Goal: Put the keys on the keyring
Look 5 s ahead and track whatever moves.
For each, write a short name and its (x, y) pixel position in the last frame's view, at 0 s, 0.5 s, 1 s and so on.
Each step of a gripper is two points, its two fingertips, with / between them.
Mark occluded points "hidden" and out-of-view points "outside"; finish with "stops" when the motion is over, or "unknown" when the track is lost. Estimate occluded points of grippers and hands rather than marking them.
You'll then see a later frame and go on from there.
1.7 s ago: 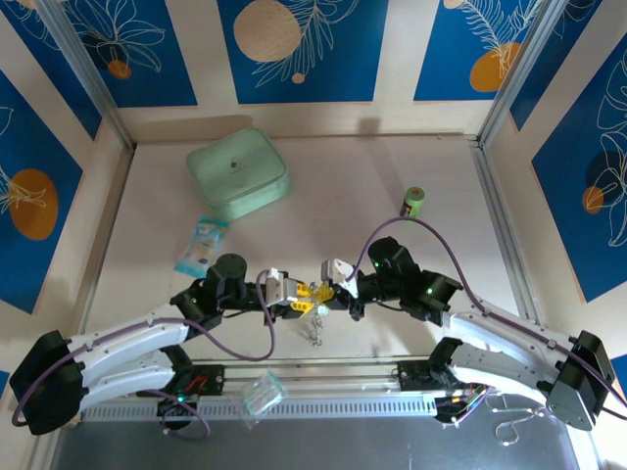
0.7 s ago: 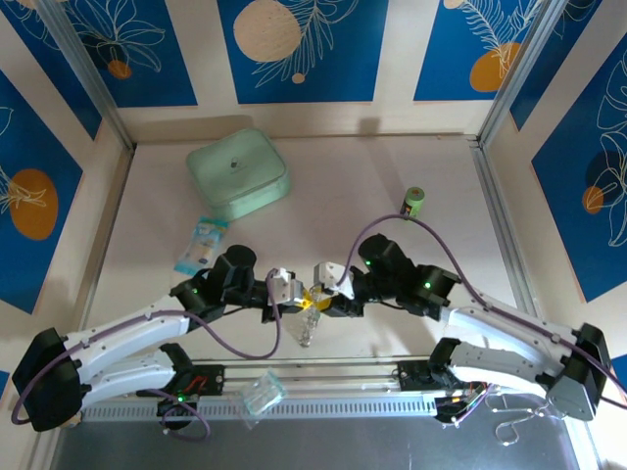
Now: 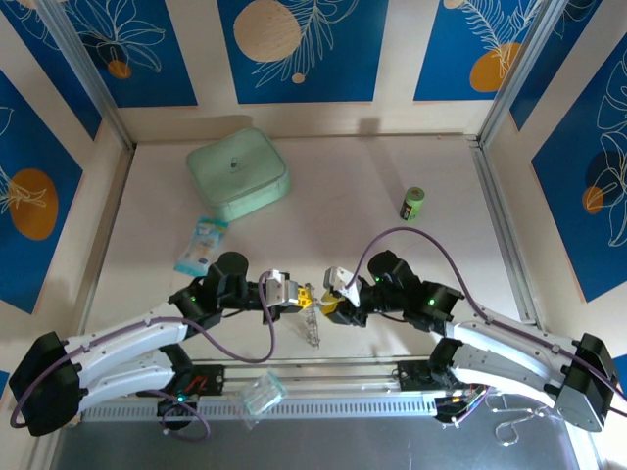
robot's right gripper: (322, 309)/(324, 299) (320, 307)/(321, 307) (322, 304)/(324, 295) (318, 298)/(319, 291) (320, 297)/(320, 296) (319, 297)/(319, 297) (322, 300)/(324, 287) (322, 308)/(325, 294) (324, 303)/(326, 290) (319, 297)/(320, 290) (321, 295)/(322, 287)

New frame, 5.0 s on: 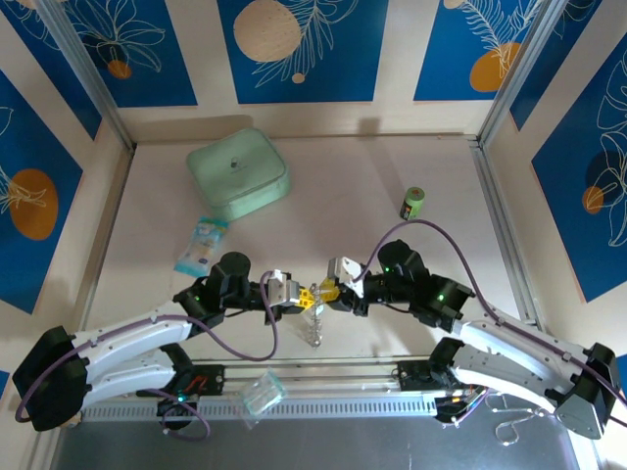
large metal keyring with attached keys: (315, 314) (314, 314) (313, 314) (313, 318) (312, 320) (313, 315) (308, 311) (305, 306) (307, 300) (308, 294) (262, 272)
robot's left gripper: (313, 301)/(313, 301) (313, 301)/(313, 301) (312, 299)/(313, 305) (312, 298)/(312, 303) (312, 302)/(312, 302) (312, 300)/(312, 300) (314, 298)/(314, 298) (314, 298)/(314, 298) (314, 298)/(314, 298) (299, 261)/(308, 290) (209, 221)/(243, 229)
robot's right gripper: (321, 295)/(322, 287) (318, 300)/(319, 293) (317, 299)/(317, 298) (318, 300)/(318, 299) (320, 301)/(320, 291) (325, 311)/(327, 297) (319, 305)/(319, 304) (322, 301)/(322, 301) (330, 298)/(330, 297) (324, 282)/(325, 282) (262, 250)/(262, 250)

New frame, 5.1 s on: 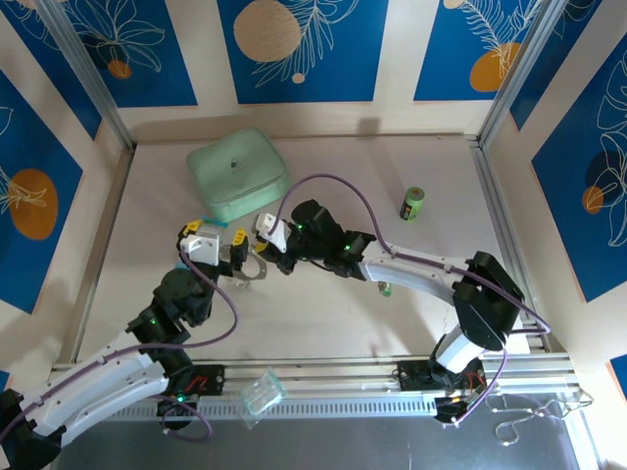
large metal keyring with attached keys: (247, 265) (271, 262) (299, 281) (300, 281) (301, 282) (303, 282) (303, 282) (303, 282) (303, 282) (301, 278) (300, 272)
robot's left gripper: (203, 222)/(238, 228) (207, 223)/(241, 227) (216, 221)/(249, 226) (217, 220)/(250, 225) (235, 222)/(266, 232) (248, 226)/(277, 240) (248, 242)/(276, 252) (248, 243)/(277, 252) (248, 243)/(277, 252) (248, 242)/(277, 253) (256, 233)/(276, 246)
robot's right gripper: (259, 247)/(259, 247) (309, 263)/(309, 263) (340, 283)/(340, 282) (336, 292)/(340, 280) (347, 276)/(353, 275) (338, 278)/(345, 277) (337, 282)/(344, 280) (337, 286)/(343, 284) (339, 286)/(340, 285) (340, 285)/(340, 285) (326, 254)/(326, 253)

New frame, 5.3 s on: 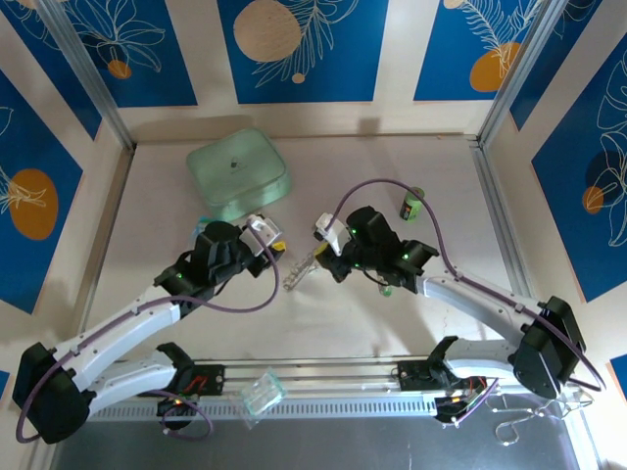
large metal keyring with attached keys: (303, 269) (312, 282) (313, 293) (313, 293) (310, 293) (304, 291) (302, 288) (296, 294) (305, 298) (303, 299) (306, 293)
robot's left gripper: (269, 229)/(281, 242) (288, 247)/(293, 261) (298, 261)/(300, 275) (301, 273)/(301, 275) (300, 274)/(300, 274) (296, 274)/(296, 274) (295, 272)/(295, 272) (298, 279)/(298, 279) stops
robot's right gripper: (318, 253)/(318, 253) (313, 260)/(313, 260) (306, 268)/(306, 268) (301, 270)/(301, 270) (311, 271)/(315, 257) (314, 292)/(315, 276) (308, 312)/(307, 296) (311, 280)/(313, 268) (304, 280)/(305, 272) stops

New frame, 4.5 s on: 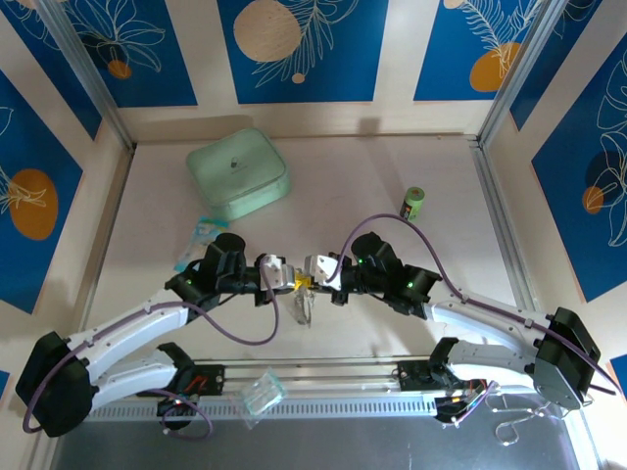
robot's left gripper: (301, 281)/(301, 282) (301, 282)/(301, 282) (301, 274)/(301, 274) (298, 275)/(298, 275) (297, 272)/(297, 272) (298, 269)/(298, 269) (301, 284)/(301, 284) (301, 289)/(301, 289) stops
robot's right gripper: (304, 280)/(304, 279) (301, 282)/(302, 276) (334, 269)/(341, 261) (369, 275)/(379, 273) (381, 278)/(392, 279) (359, 273)/(368, 269) (316, 284)/(319, 272) (305, 290)/(306, 279) (303, 287)/(303, 287) stops

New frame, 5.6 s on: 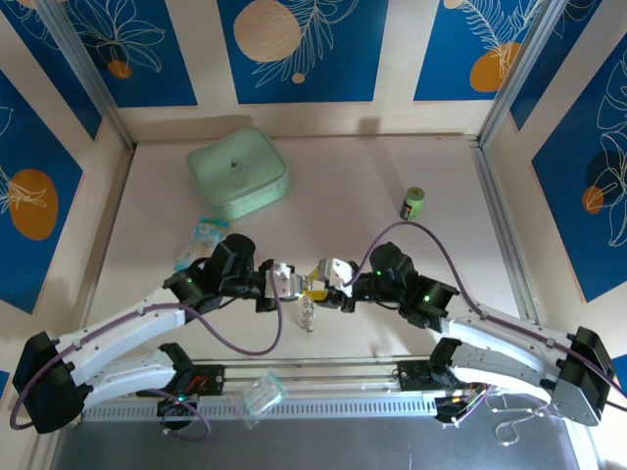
key with green tag: hidden hidden hidden hidden (381, 285) (378, 284) (373, 283) (368, 283) (363, 282) (369, 290) (369, 290)
robot's right gripper: (308, 291)/(310, 277) (375, 276)/(389, 275) (385, 284)/(400, 288) (378, 281)/(390, 283) (378, 279)/(381, 279) (373, 276)/(385, 277) (370, 283)/(376, 283) (372, 275)/(372, 275) (365, 271)/(376, 272) (368, 280)/(380, 283) (363, 279)/(376, 278)

